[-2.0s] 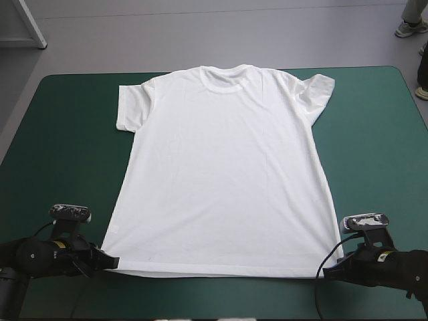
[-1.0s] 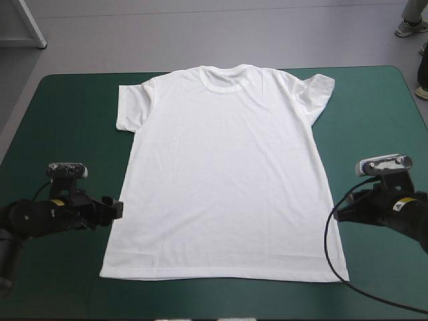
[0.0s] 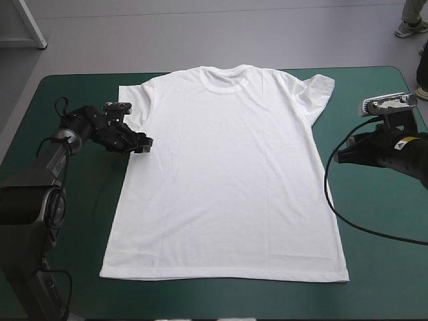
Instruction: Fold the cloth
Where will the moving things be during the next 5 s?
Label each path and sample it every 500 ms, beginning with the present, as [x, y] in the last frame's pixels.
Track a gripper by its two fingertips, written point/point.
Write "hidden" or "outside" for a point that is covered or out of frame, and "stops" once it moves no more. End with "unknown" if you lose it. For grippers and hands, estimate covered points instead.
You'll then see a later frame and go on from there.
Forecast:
white T-shirt: [225, 177] [225, 177] [225, 177] [225, 177] [225, 177] [225, 176] [228, 172] [229, 158] [227, 127] [229, 122] [222, 81]
left gripper: [150, 146]/[143, 140] [153, 146]/[149, 144] [153, 147]/[150, 144] [153, 147]/[150, 144] [153, 147]/[150, 144] [153, 146]/[150, 144] [146, 128]/[143, 125] [133, 109]/[128, 101] [105, 90]/[92, 67] [106, 75]/[92, 54] [114, 63]/[101, 46]
right gripper: [335, 158]/[349, 140] [335, 158]/[349, 140] [330, 156]/[346, 141] [317, 152]/[328, 141] [303, 148]/[310, 141] [293, 144]/[296, 140] [302, 128]/[307, 123] [315, 115]/[324, 101] [338, 109]/[357, 70] [337, 88]/[357, 49] [322, 72]/[339, 44]

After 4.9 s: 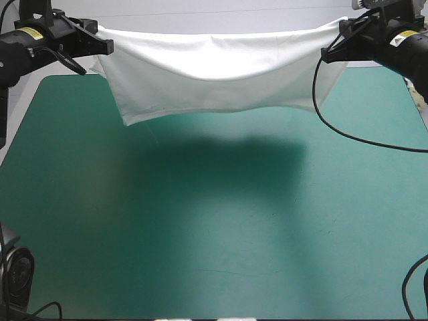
white T-shirt: [221, 71] [224, 113] [226, 156] [228, 194] [228, 205] [229, 208] stops
left gripper: [112, 47]/[99, 29] [119, 114]/[108, 101] [125, 182]/[117, 173] [130, 242]/[125, 236] [131, 258]/[125, 251] [134, 253]/[123, 240] [126, 206]/[114, 198] [119, 182]/[112, 173] [117, 188]/[122, 176] [123, 181]/[126, 174] [153, 185]/[154, 181]
right gripper: [322, 56]/[340, 26] [320, 124]/[334, 103] [319, 192]/[328, 179] [317, 251]/[323, 245] [318, 261]/[326, 254] [320, 255]/[331, 240] [326, 216]/[336, 196] [330, 192]/[338, 169] stops

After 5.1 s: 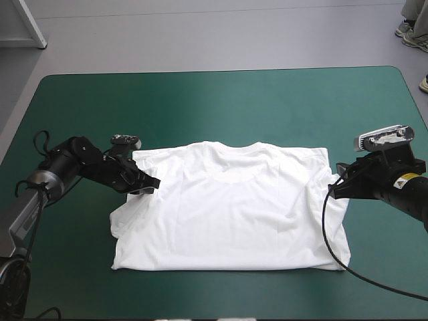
left gripper: [157, 187]/[158, 182] [175, 201]/[168, 186] [181, 198]/[171, 183] [172, 188]/[164, 173] [152, 176]/[151, 162] [148, 177]/[147, 162] [147, 175]/[145, 161] [146, 175]/[142, 160] [139, 188]/[134, 173] [130, 215]/[125, 201] [135, 237]/[131, 228]
right gripper: [330, 192]/[338, 169] [330, 193]/[336, 170] [328, 184]/[337, 167] [329, 175]/[339, 169] [331, 171]/[339, 176] [331, 171]/[336, 174] [321, 172]/[325, 173] [293, 178]/[302, 181] [287, 184]/[295, 181] [307, 201]/[308, 182] [316, 228]/[321, 208]

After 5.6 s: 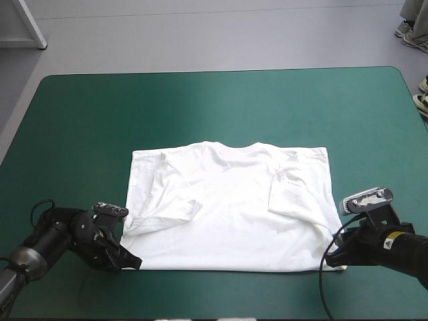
white T-shirt: [231, 209] [231, 209] [231, 209] [229, 214] [229, 202] [229, 190] [229, 185] [227, 183] stops
left gripper: [140, 265]/[137, 261] [140, 265]/[137, 261] [140, 265]/[137, 261] [132, 270]/[127, 266] [124, 243]/[116, 234] [134, 204]/[127, 196] [153, 169]/[149, 165] [150, 157]/[147, 154] [161, 159]/[155, 149] [209, 183]/[205, 177] [227, 192]/[224, 188]
right gripper: [327, 261]/[336, 240] [324, 276]/[337, 258] [317, 266]/[324, 258] [321, 274]/[327, 269] [326, 258]/[335, 246] [317, 218]/[325, 207] [300, 175]/[304, 170] [301, 161]/[311, 151] [335, 149]/[352, 135] [343, 159]/[363, 144] [331, 168]/[346, 162]

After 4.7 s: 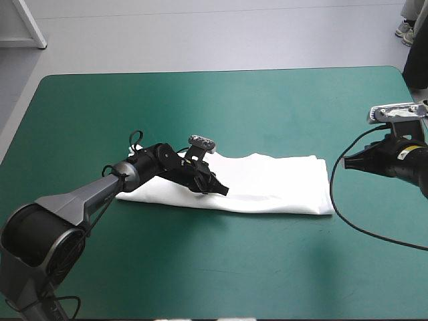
white T-shirt: [227, 183] [227, 183] [227, 183] [227, 183] [226, 180] [216, 178] [187, 176] [173, 175] [164, 176] stops
left gripper: [227, 193]/[223, 189] [228, 192]/[224, 188] [229, 192]/[225, 188] [229, 192]/[225, 188] [229, 192]/[225, 188] [219, 177]/[216, 172] [124, 137]/[120, 133] [110, 142]/[106, 138] stops
right gripper: [343, 163]/[364, 148] [325, 170]/[338, 169] [310, 176]/[317, 185] [305, 174]/[314, 182] [304, 159]/[311, 165] [274, 148]/[280, 151] [199, 144]/[205, 146] [152, 153]/[157, 154] [145, 159]/[150, 160] [171, 161]/[175, 168] [198, 164]/[201, 175]

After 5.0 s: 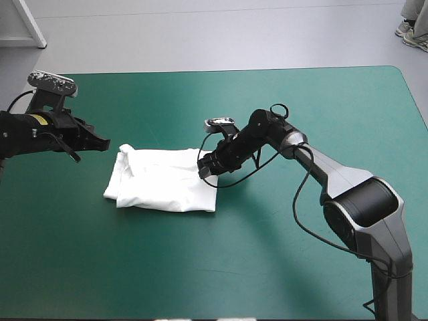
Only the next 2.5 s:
white T-shirt: [164, 179] [171, 178] [204, 175] [290, 156] [333, 152] [338, 156]
right gripper: [199, 164]/[202, 176] [205, 164]/[209, 174] [232, 159]/[236, 163] [312, 138]/[317, 140] [356, 137]/[361, 139] [360, 121]/[364, 132]

